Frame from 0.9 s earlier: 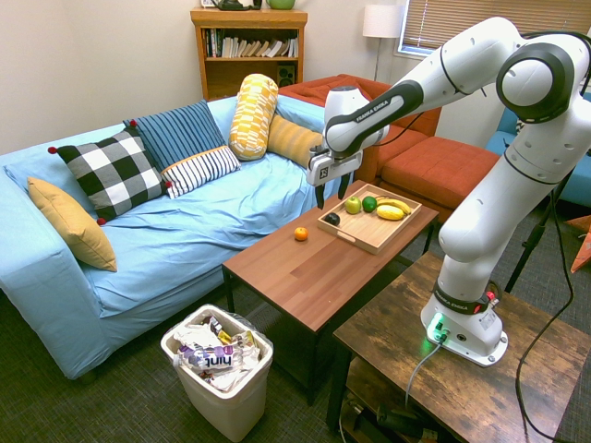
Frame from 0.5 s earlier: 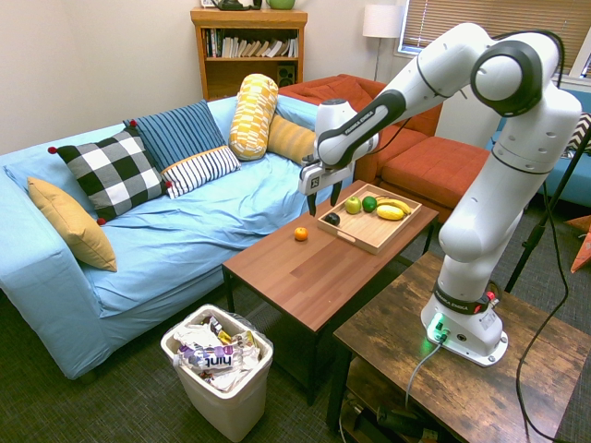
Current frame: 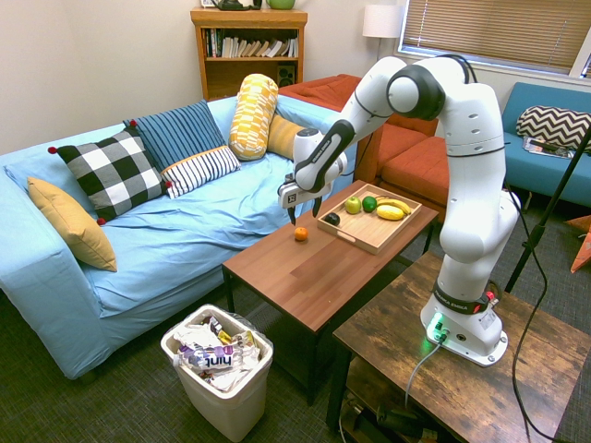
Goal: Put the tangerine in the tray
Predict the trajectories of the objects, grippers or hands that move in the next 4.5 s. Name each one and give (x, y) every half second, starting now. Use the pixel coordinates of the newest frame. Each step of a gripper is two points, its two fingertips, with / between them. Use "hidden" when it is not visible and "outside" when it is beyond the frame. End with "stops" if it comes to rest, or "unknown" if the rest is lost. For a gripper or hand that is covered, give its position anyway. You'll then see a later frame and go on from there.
orange tangerine: (301, 234) (301, 234) (301, 234) (301, 234) (300, 228) (340, 203) (370, 202) (375, 221) (372, 226) (371, 228)
robot gripper: (294, 225)/(314, 217) (294, 233)/(314, 225) (295, 240)/(315, 232) (295, 240)/(312, 234) (295, 233)/(308, 229) (334, 208)/(346, 204) (365, 206)/(377, 203) (370, 224)/(382, 222) (366, 230)/(379, 227) (363, 231)/(379, 229)

